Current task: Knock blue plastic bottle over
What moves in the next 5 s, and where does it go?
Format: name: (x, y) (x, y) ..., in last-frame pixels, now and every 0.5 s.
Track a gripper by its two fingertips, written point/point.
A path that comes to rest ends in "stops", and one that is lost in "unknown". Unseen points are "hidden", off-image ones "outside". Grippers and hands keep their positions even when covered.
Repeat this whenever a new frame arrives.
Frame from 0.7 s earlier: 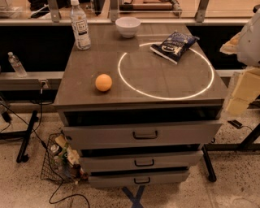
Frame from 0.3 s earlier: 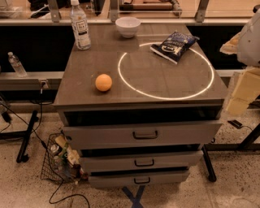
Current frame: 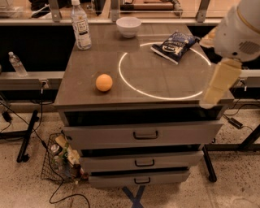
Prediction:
robot gripper with yellow fingers: (206, 106)/(201, 43) (157, 80)/(154, 19) (140, 71)/(139, 11) (131, 68)/(133, 10) (112, 56)/(120, 7) (97, 44)/(109, 6) (86, 37)/(100, 7) (76, 32)/(88, 8) (67, 28)/(79, 9) (62, 25)/(73, 9) (64, 22)/(73, 9)

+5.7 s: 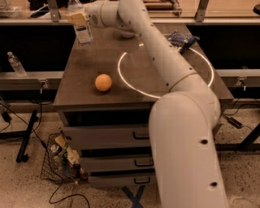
clear plastic bottle with white label: (80, 20) (98, 25) (114, 36) (126, 47) (127, 50) (126, 53) (126, 54) (123, 61) (122, 63) stops
robot gripper with yellow fingers: (67, 18)/(74, 10) (84, 21)/(91, 12) (99, 33)/(106, 21) (109, 45)/(118, 31) (111, 50)/(119, 37) (110, 54)/(117, 41) (110, 56)/(117, 43) (106, 61)/(116, 40) (106, 64)/(118, 37) (118, 56)/(129, 29) (135, 42)/(149, 16)

